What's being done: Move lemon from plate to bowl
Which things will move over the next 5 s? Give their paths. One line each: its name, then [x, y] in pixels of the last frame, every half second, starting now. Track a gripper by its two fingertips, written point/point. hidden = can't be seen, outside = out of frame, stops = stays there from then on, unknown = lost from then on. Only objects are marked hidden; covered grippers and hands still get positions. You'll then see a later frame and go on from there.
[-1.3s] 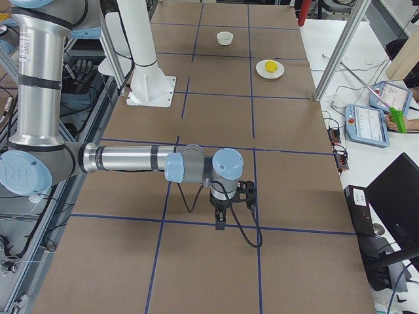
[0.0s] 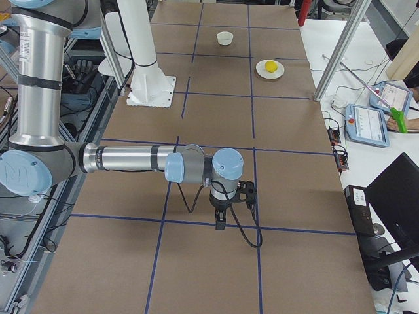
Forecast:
yellow lemon: [271, 66] [271, 66] [271, 66] [271, 66] [271, 66] [271, 66] [271, 66] [269, 60] [266, 48] [259, 39] [243, 36]
right gripper: outside outside outside [268, 61]/[272, 55] [270, 66]/[274, 59] [270, 68]/[274, 62] [270, 70]/[273, 63] [269, 64]/[271, 58] [266, 52]/[267, 46] [259, 42]/[260, 36] [243, 39]/[244, 33]

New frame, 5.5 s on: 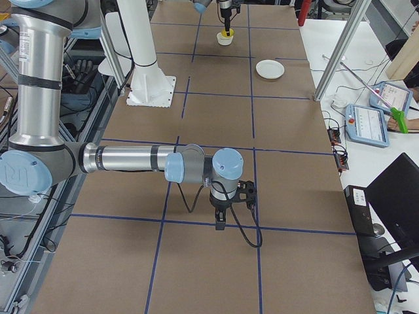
right gripper: [228, 36]/[228, 30] [223, 35]/[223, 30] [221, 35]/[222, 29] [220, 35]/[221, 29] [226, 25]/[227, 18] [232, 15]/[233, 9] outside outside outside outside outside

